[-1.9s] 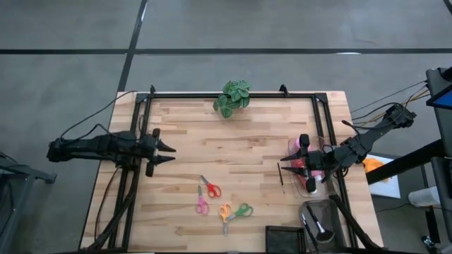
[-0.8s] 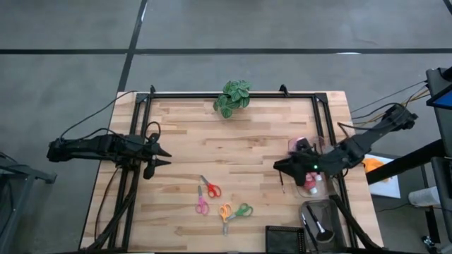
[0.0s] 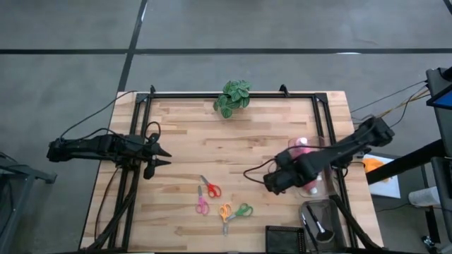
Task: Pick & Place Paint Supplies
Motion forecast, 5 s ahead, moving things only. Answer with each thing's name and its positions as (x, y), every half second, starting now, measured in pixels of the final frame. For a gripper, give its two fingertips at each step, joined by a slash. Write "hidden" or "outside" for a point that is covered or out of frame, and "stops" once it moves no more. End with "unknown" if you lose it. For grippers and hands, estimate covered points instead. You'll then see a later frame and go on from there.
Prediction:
thin black paintbrush: (281, 179) hidden hidden hidden hidden (259, 182) (253, 182) (247, 182) (244, 182) (249, 181) (249, 181)
robot's right gripper: (279, 178)/(283, 176) (278, 180)/(283, 178) (282, 179)/(286, 176) (287, 181)/(285, 176) (283, 181)/(282, 176) (277, 179)/(276, 175) (255, 169)/(258, 167) (243, 177)/(247, 175) (241, 178)/(245, 176) (248, 176)/(252, 173) (248, 177)/(252, 175)

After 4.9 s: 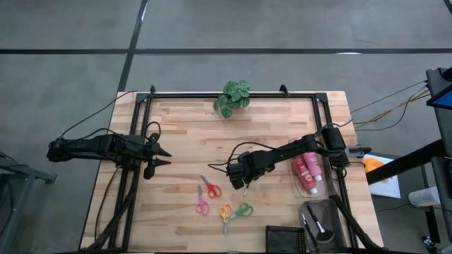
robot's right gripper: (248, 177)/(252, 175) (249, 179)/(254, 178) (249, 179)/(253, 178) (252, 178)/(253, 178) (252, 178)/(253, 178) (254, 174)/(254, 174) (264, 184)/(265, 184) (298, 218)/(299, 217) (316, 228)/(317, 228) (320, 222)/(321, 221) (317, 224)/(317, 224)

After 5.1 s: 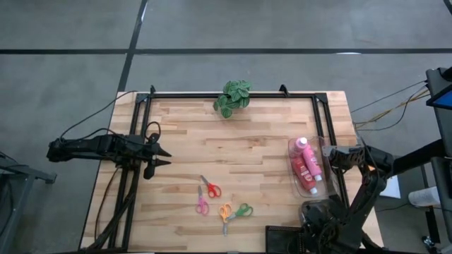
robot's right gripper: (316, 225)/(317, 224) (313, 227)/(319, 221) (307, 219)/(312, 213) (287, 187)/(290, 179) (255, 181)/(256, 173) (241, 185)/(240, 177) (241, 185)/(240, 177) (244, 191)/(242, 183) (240, 201)/(238, 194) (241, 209)/(238, 202) (243, 208)/(241, 201)

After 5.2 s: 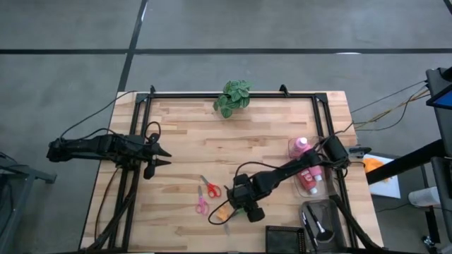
green scissors: (239, 210) (239, 209) (239, 208) (240, 208) (239, 206) (243, 205) (257, 209) (278, 224) (284, 239) stops
robot's right gripper: (243, 206)/(241, 199) (245, 204)/(243, 197) (245, 200)/(243, 193) (244, 198)/(244, 196) (244, 197)/(244, 197) (241, 195)/(240, 195) (262, 201)/(261, 200) (290, 220)/(290, 220) (296, 233)/(296, 232) (292, 237)/(292, 237) (292, 238)/(293, 235)

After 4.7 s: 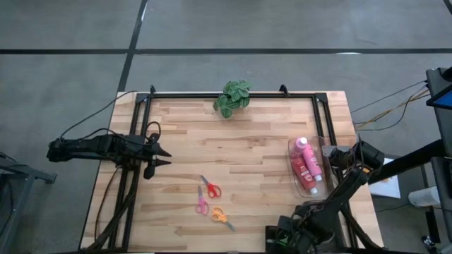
robot's right gripper: (293, 237)/(293, 236) (292, 239)/(293, 234) (293, 235)/(294, 230) (267, 192)/(269, 188) (243, 174)/(246, 172) (227, 180)/(231, 177) (217, 185)/(220, 182) (217, 188)/(220, 184) (219, 189)/(222, 186) stops

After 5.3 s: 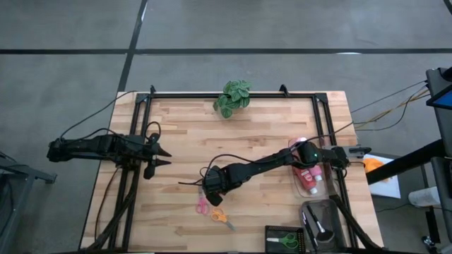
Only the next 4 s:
red scissors: (215, 187) (215, 186) (217, 183) (254, 196) (270, 218) (283, 238) (284, 242) (284, 239) (284, 236)
robot's right gripper: (222, 188)/(222, 188) (221, 185)/(221, 185) (227, 179)/(227, 179) (261, 186)/(261, 186) (289, 212)/(289, 212) (293, 231)/(293, 231) (293, 238)/(293, 238) (294, 235)/(294, 234) (294, 235)/(295, 232)

